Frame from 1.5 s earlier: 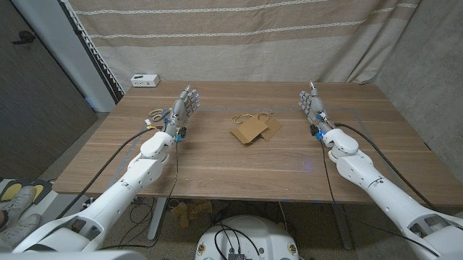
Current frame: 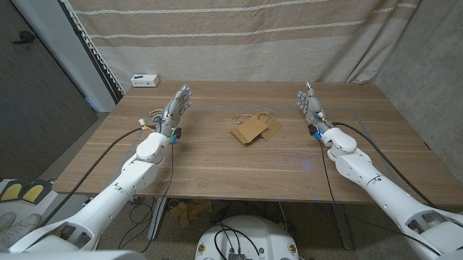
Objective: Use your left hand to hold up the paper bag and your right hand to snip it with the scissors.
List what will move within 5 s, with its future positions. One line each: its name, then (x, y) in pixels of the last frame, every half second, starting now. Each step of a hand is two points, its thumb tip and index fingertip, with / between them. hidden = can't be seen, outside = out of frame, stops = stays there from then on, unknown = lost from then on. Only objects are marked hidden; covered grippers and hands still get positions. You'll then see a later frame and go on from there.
left robot hand: (186, 85)/(190, 90) (185, 86)/(187, 89) (185, 86)/(183, 89) (187, 89)/(181, 88) (189, 92)/(180, 87) (188, 93)/(177, 86) (187, 94)/(174, 85) (183, 95)/(171, 86) (179, 96)/(169, 87) (175, 97)/(166, 88) (175, 99)/(165, 90)

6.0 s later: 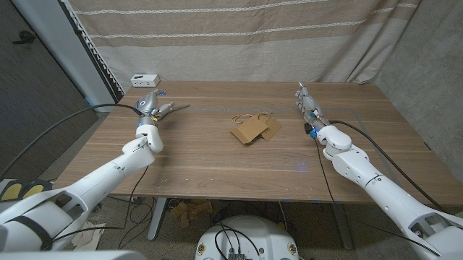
left robot hand: (174, 103)/(165, 92) (175, 105)/(166, 95) (175, 105)/(166, 95) (174, 105)/(166, 95) (173, 106)/(165, 95) (173, 107)/(165, 96) (172, 108)/(165, 97) (172, 108)/(166, 98) (172, 109)/(166, 100) stops

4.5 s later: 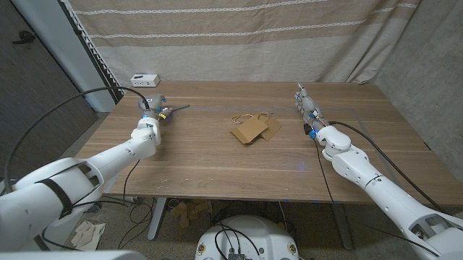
scissors with beige handles: (167, 113) (167, 113) (167, 113) (167, 113) (167, 113) (167, 112) (168, 112) (168, 112) (171, 112) (176, 114) (177, 115)
left robot hand: (171, 110)/(165, 101) (171, 110)/(165, 103) (171, 110)/(166, 104) (171, 110)/(167, 105) (172, 110)/(167, 106) (172, 110)/(168, 106) (173, 110)/(168, 107) (173, 110)/(169, 107) (176, 111)/(172, 107) (180, 113)/(177, 109) (182, 115)/(179, 110)

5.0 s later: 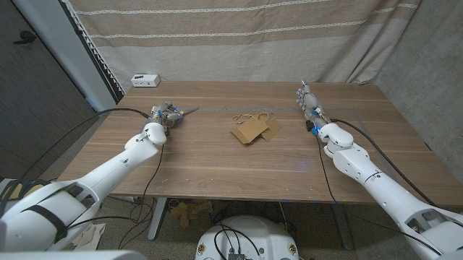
scissors with beige handles: (177, 116) (180, 113) (182, 110) (182, 104) (182, 97) (182, 90) (182, 84) (183, 80) (184, 76) (186, 75) (191, 74)
left robot hand: (182, 116)/(179, 110) (184, 113)/(181, 108) (183, 111)/(183, 106) (181, 106)/(183, 100) (181, 100)/(182, 93) (183, 93)/(182, 87) (185, 87)/(182, 81) (187, 83)/(182, 76) (188, 79)/(182, 73) (191, 77)/(185, 71) (195, 77)/(189, 70)
right robot hand: (302, 81)/(298, 90) (301, 79)/(297, 90) (302, 80)/(297, 90) (302, 80)/(298, 90) (301, 80)/(297, 89) (300, 78)/(296, 88) (299, 77)/(296, 87) (299, 76)/(295, 86) (297, 75)/(294, 85) (292, 76)/(291, 86) (292, 75)/(290, 86)

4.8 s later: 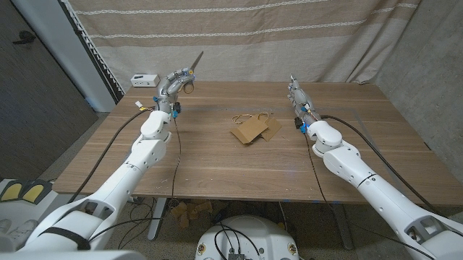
scissors with beige handles: (190, 74) (192, 74) (198, 76) (202, 77) (205, 79) (208, 78) (211, 77) (217, 75) (222, 74) (225, 73) (229, 71)
left robot hand: (193, 77)/(187, 70) (197, 77)/(191, 70) (200, 79)/(195, 72) (204, 80)/(199, 73) (208, 81)/(203, 75) (211, 80)/(205, 74) (214, 78)/(208, 73) (220, 76)/(213, 72) (225, 76)/(218, 72) (228, 74)/(222, 71) (232, 72)/(225, 69)
right robot hand: (291, 75)/(289, 86) (293, 76)/(290, 86) (295, 77)/(291, 87) (297, 78)/(293, 87) (299, 79)/(295, 88) (299, 80)/(294, 88) (298, 81)/(293, 88) (297, 82)/(291, 88) (296, 82)/(291, 89) (294, 83)/(290, 90) (290, 85)/(287, 92)

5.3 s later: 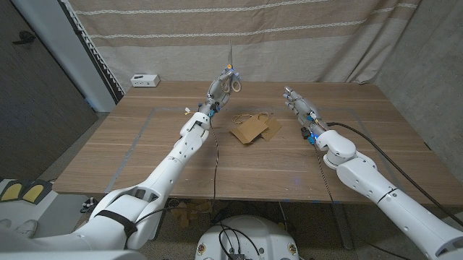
scissors with beige handles: (231, 70) (232, 69) (234, 69) (236, 69) (238, 71) (240, 74) (239, 76) (238, 77) (236, 79) stops
left robot hand: (234, 71)/(227, 69) (236, 70)/(229, 68) (237, 71)/(231, 68) (238, 70)/(232, 68) (241, 73)/(235, 71) (242, 75)/(238, 73) (242, 78)/(238, 75) (241, 79)/(237, 76) stops
right robot hand: (286, 87)/(284, 95) (283, 88)/(282, 94) (276, 90)/(281, 94) (272, 90)/(277, 95) (270, 91)/(275, 95) stops

